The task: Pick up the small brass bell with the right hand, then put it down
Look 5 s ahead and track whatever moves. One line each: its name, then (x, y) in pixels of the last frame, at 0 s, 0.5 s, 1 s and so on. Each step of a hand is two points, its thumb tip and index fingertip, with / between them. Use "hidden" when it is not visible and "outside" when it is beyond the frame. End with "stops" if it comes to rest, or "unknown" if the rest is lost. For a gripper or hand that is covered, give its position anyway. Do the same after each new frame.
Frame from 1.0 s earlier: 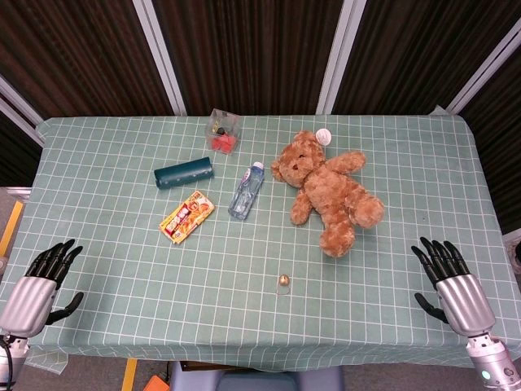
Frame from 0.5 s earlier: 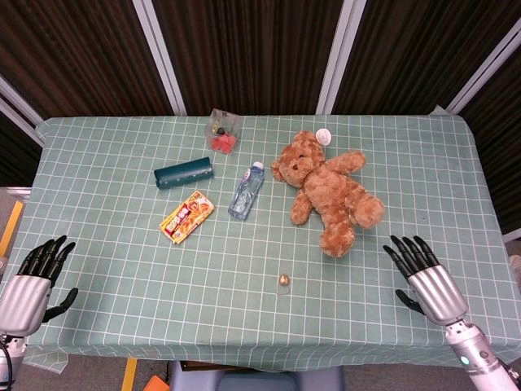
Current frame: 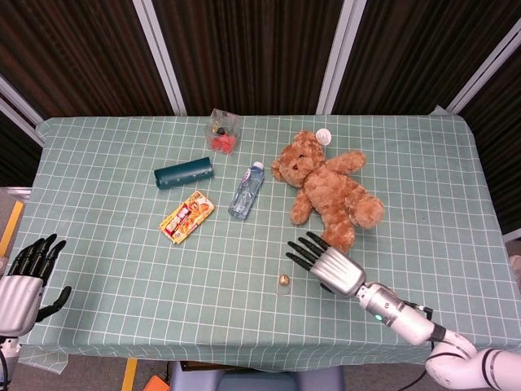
right robot hand: (320, 283)/(287, 254) (286, 276)/(273, 265) (284, 278)/(273, 266) (281, 279)/(270, 268) (279, 278)/(271, 269) (274, 275)/(265, 266) (280, 272)/(270, 263) (278, 270)/(270, 261) (280, 269)/(272, 259) (279, 271)/(271, 261) (282, 273)/(271, 261)

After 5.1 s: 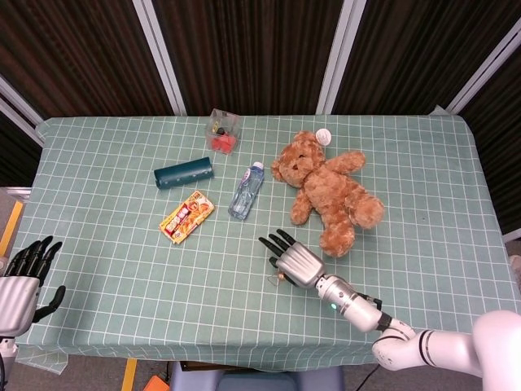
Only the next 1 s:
right robot hand: (282, 274)/(271, 261) (306, 271)/(281, 239) (422, 281)/(420, 238)

